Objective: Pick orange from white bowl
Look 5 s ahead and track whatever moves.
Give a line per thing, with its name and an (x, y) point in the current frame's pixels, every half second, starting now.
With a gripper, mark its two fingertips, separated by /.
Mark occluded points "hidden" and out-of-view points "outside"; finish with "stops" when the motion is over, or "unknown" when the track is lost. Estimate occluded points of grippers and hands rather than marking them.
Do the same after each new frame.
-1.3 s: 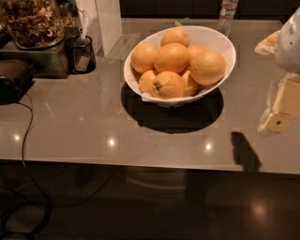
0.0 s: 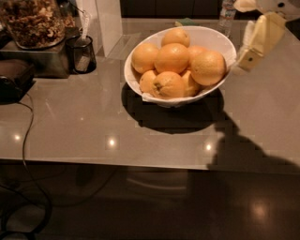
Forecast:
orange: (208, 67) (208, 67) (208, 67) (208, 67) (208, 67) (208, 67) (208, 67) (208, 67) (207, 67) (207, 67) (219, 51)
robot gripper: (237, 71)/(236, 6) (229, 68)/(229, 19) (222, 66)/(223, 32) (215, 68)/(217, 37) (210, 73)/(212, 37) (209, 73)/(212, 42) (209, 76)/(214, 48) (208, 82)/(213, 53) (206, 84)/(210, 56) (205, 84)/(209, 57) (216, 71)/(219, 41)

